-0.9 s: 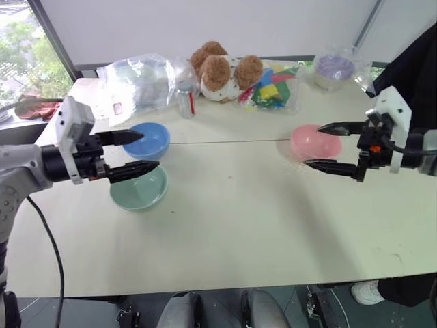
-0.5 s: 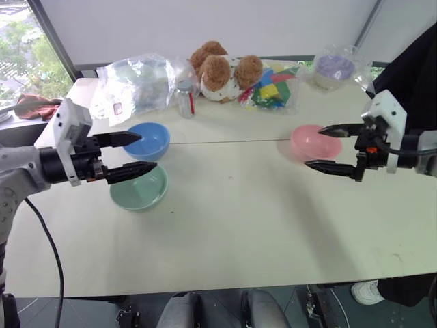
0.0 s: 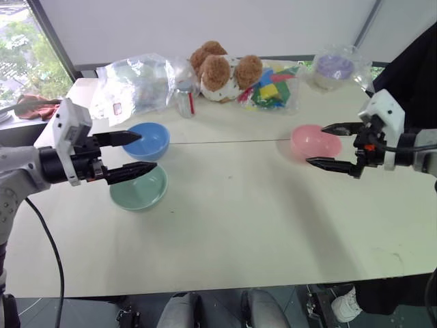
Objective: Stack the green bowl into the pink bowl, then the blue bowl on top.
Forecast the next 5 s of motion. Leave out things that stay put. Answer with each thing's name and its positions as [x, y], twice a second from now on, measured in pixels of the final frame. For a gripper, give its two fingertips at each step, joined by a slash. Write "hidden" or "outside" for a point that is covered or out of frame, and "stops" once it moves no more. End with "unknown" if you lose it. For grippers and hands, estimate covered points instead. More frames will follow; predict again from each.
pink bowl: [315, 143] [315, 143] [285, 154] [255, 165] [236, 174] stops
green bowl: [139, 186] [139, 186] [139, 186] [139, 186] [139, 186] [139, 186] [136, 185] [187, 152] [231, 159] [239, 170] [239, 172]
left gripper: [142, 137]/[158, 164] [146, 137]/[161, 165] [145, 137]/[161, 165] [145, 137]/[161, 165] [144, 142]/[161, 170] [132, 182]/[140, 216] [135, 200]/[142, 213] [180, 171]/[187, 182] [220, 175]/[221, 185] [244, 170]/[228, 196] [181, 131]/[178, 161]
right gripper: [321, 130]/[305, 159] [308, 144]/[293, 165] [281, 161]/[273, 179] [254, 178]/[252, 192] [229, 169]/[237, 197] [268, 136]/[267, 170] [286, 134]/[280, 167] [302, 141]/[293, 172] [316, 151]/[303, 184] [326, 154]/[308, 188] [308, 139]/[294, 173]

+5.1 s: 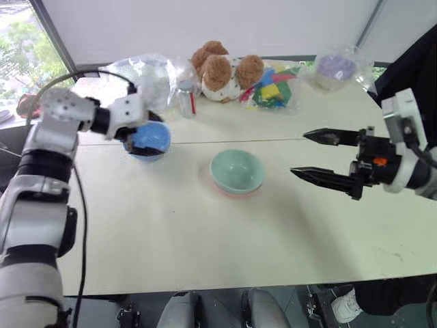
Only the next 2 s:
blue bowl: [145, 141] [145, 141] [170, 133] [242, 143] [242, 170]
left gripper: [165, 122]/[165, 152] [147, 145]/[155, 168] [169, 146]/[174, 156] [229, 153]/[230, 170] [236, 173]/[221, 195]
right gripper: [302, 135]/[290, 169] [296, 135]/[285, 169] [302, 134]/[289, 168] [314, 135]/[297, 169] [320, 138]/[302, 172]

